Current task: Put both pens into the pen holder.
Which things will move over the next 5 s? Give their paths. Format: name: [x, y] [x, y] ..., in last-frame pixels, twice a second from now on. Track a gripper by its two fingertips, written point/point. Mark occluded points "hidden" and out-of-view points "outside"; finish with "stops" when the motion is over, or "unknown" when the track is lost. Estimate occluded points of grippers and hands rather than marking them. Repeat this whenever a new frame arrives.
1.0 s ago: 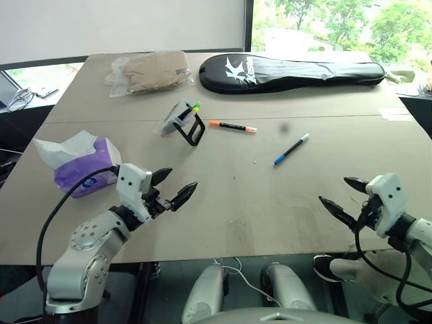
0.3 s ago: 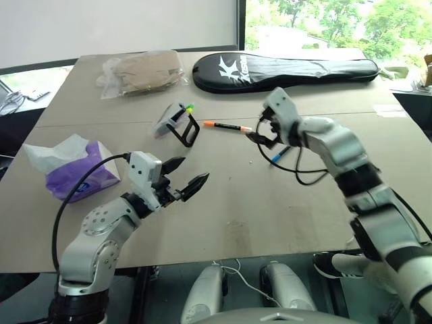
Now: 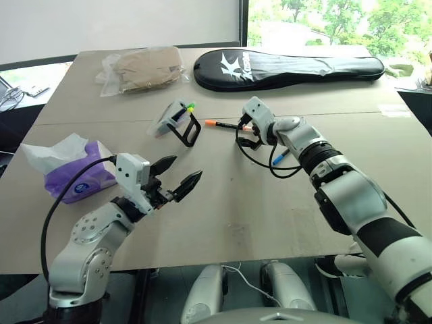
black pen with orange cap: [231, 126] [223, 130] [259, 153] [237, 151] [198, 112] [182, 74] [187, 91] [183, 112] [181, 116] stops
black pen with blue cap: [291, 149] [289, 148] hidden [339, 162] [339, 162] hidden hidden hidden [339, 162] [328, 162] [265, 142]
left gripper: [177, 157]/[202, 171] [170, 156]/[199, 169] [188, 157]/[211, 159] [221, 144]/[230, 144] [205, 103]/[209, 103] [192, 55]/[199, 60] [198, 77]/[205, 80] [188, 89]/[213, 98] [225, 125]/[244, 146] [241, 141]/[258, 160] [256, 144]/[264, 145]
right gripper: [236, 140]/[250, 126] [237, 141]/[242, 137] [275, 169]/[279, 165] [254, 175]/[259, 171] [246, 165]/[265, 143] [255, 167]/[274, 139] [258, 161]/[280, 130] [268, 154]/[292, 126] [318, 161]/[340, 150] [327, 171]/[334, 168] [267, 158]/[271, 153]

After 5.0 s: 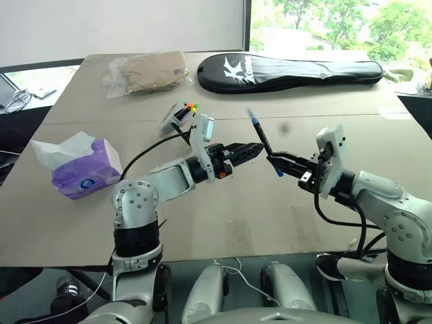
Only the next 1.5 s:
black pen with blue cap: [265, 142] [248, 158] hidden hidden
left gripper: [256, 144]/[264, 145] [257, 138]/[264, 139] [225, 107]/[231, 109] [200, 86]/[206, 90]
right gripper: [267, 158]/[271, 153] [252, 173]/[257, 167] [261, 161]/[273, 145] [269, 152]/[286, 126]

